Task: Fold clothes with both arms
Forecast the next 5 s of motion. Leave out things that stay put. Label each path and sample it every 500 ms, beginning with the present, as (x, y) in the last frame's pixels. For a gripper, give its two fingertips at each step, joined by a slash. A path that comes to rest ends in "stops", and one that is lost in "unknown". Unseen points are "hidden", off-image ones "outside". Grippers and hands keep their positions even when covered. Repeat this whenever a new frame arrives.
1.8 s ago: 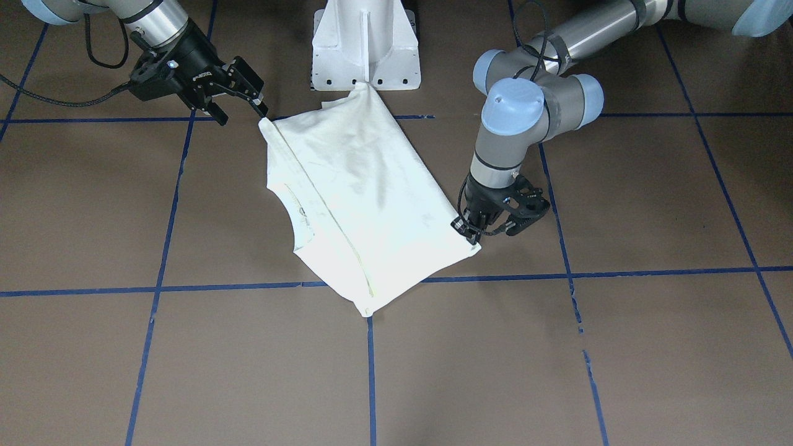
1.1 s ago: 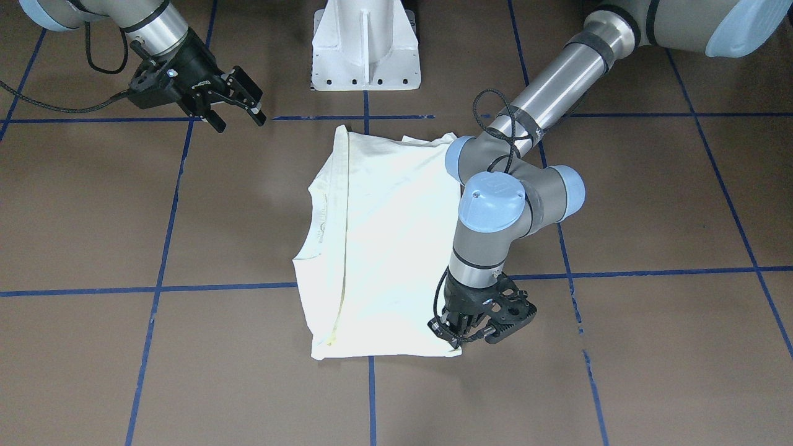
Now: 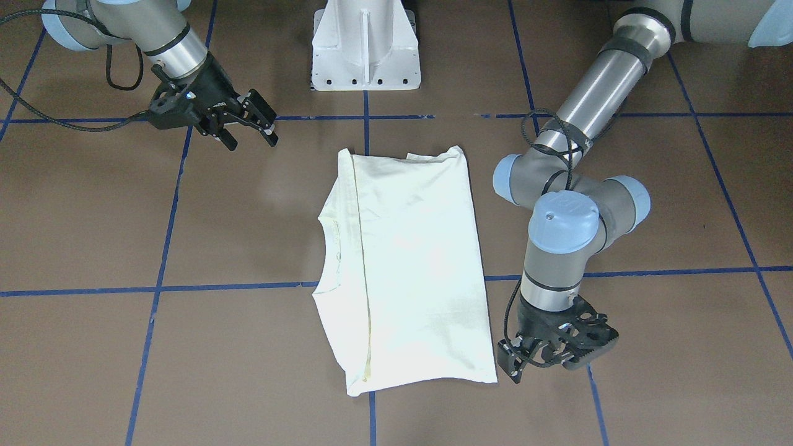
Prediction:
robot's left gripper: (540, 366)/(514, 380) (561, 305)/(516, 320) (545, 202)/(498, 207) (552, 178)/(506, 181) (547, 178)/(502, 182) (542, 177)/(497, 181) (539, 175)/(493, 178) (533, 172)/(488, 174) (527, 169)/(482, 172) (476, 145)/(441, 154) (454, 128)/(427, 142)
robot's right gripper: (275, 144)/(238, 148) (310, 167)/(268, 169) (342, 161)/(298, 164) (366, 163)/(324, 166) (361, 173)/(321, 175) (355, 175)/(315, 177) (347, 179)/(307, 180) (316, 189)/(275, 190) (311, 195)/(266, 198) (336, 178)/(291, 186) (343, 175)/(297, 184)

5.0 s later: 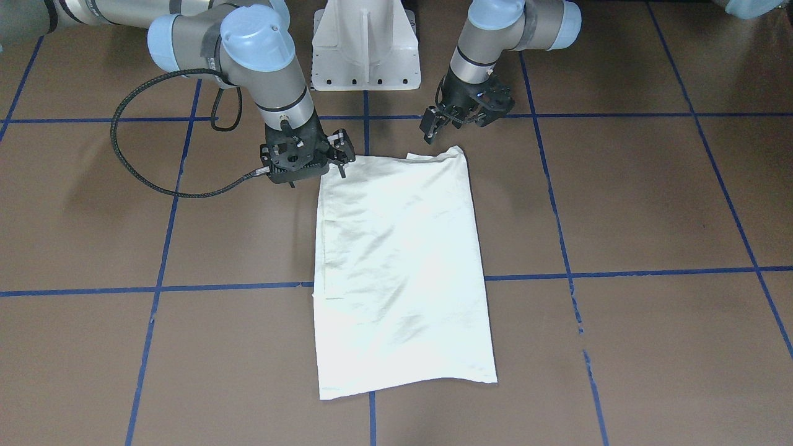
robot's left gripper: (454, 129)/(427, 143) (462, 144)/(439, 159) (469, 152)/(448, 166) (466, 154)/(449, 166) (460, 160)/(452, 165) (455, 159)/(454, 160) (452, 155)/(451, 155) stops
robot's right gripper: (343, 175)/(297, 184) (341, 177)/(296, 186) (340, 178)/(295, 186) (338, 179)/(292, 187) (338, 179)/(292, 187) (335, 179)/(290, 186) (351, 165)/(310, 160) (365, 167)/(329, 153) (370, 169)/(337, 153) (365, 171)/(334, 155) (361, 171)/(340, 160)

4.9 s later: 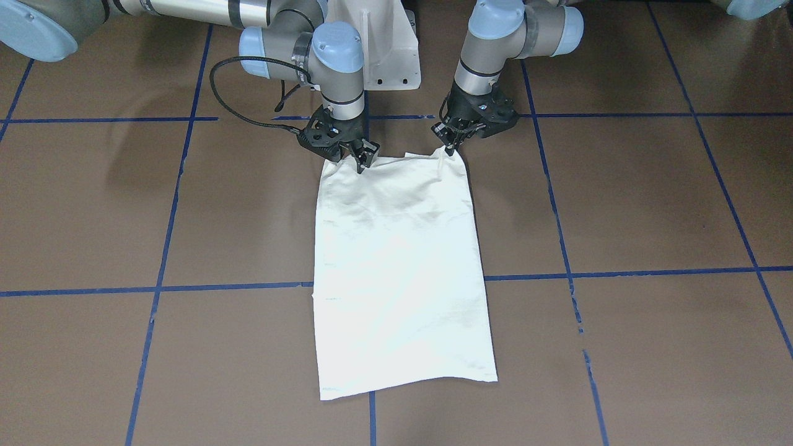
white T-shirt: (400, 274) (400, 274) (400, 274) (395, 263) (378, 227) (378, 211) (380, 208) (388, 235) (391, 247) (394, 256) (397, 262)
robot's left gripper: (449, 155)/(448, 155) (449, 155)/(448, 155) (449, 155)/(448, 155) (445, 151)/(444, 152) (422, 109)/(421, 109) (406, 70)/(405, 70) (418, 101)/(417, 101) (437, 195)/(436, 195) (454, 255)/(453, 255) (468, 273)/(467, 274) (472, 275)/(469, 276)
robot's right gripper: (362, 171)/(339, 159) (361, 171)/(341, 161) (357, 169)/(350, 166) (352, 162)/(351, 162) (336, 118)/(335, 117) (334, 111)/(332, 110) (327, 156)/(326, 155) (348, 230)/(346, 229) (344, 278)/(342, 277) (347, 290)/(345, 289) (349, 294)/(340, 290)

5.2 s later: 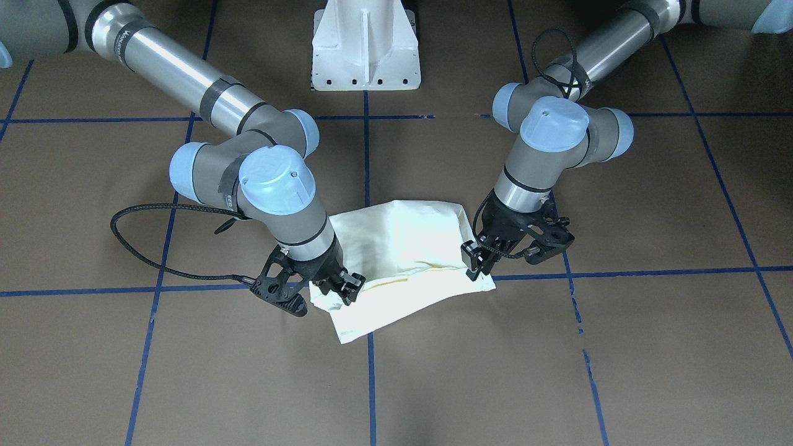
white T-shirt: (398, 264) (395, 268) (394, 269) (394, 269) (394, 269) (394, 262) (395, 255) (395, 248) stops
robot's left gripper: (479, 276)/(473, 279) (499, 263)/(463, 274) (465, 236)/(431, 241) (465, 241)/(433, 245) (459, 245)/(428, 246) (449, 234)/(419, 233) (440, 207)/(410, 204) (428, 173)/(399, 166) (425, 158)/(397, 150) (481, 148)/(453, 137) (625, 194)/(585, 184)
robot's right gripper: (349, 300)/(331, 293) (343, 315)/(299, 299) (325, 326)/(278, 312) (321, 324)/(274, 310) (318, 321)/(270, 308) (317, 322)/(269, 308) (316, 323)/(268, 309) (314, 323)/(266, 310) (303, 326)/(255, 313) (242, 327)/(191, 318) (93, 309)/(28, 309)

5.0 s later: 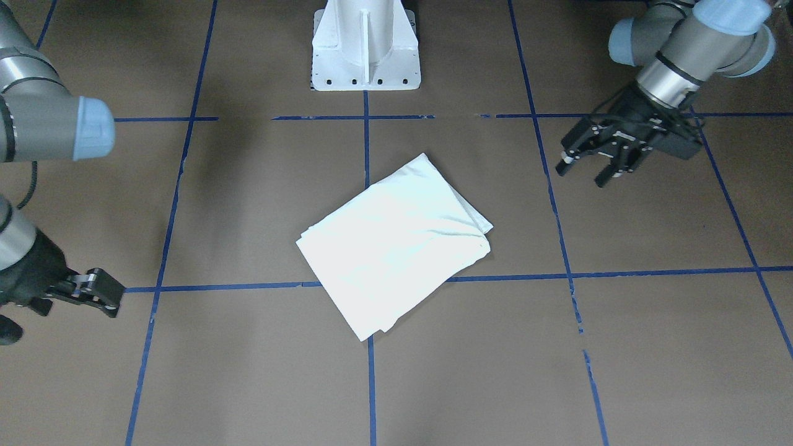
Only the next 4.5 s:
robot's left gripper: (643, 197)/(601, 188) outside outside outside outside outside outside outside stops
robot's right gripper: (77, 307)/(11, 308) outside outside outside outside outside stops

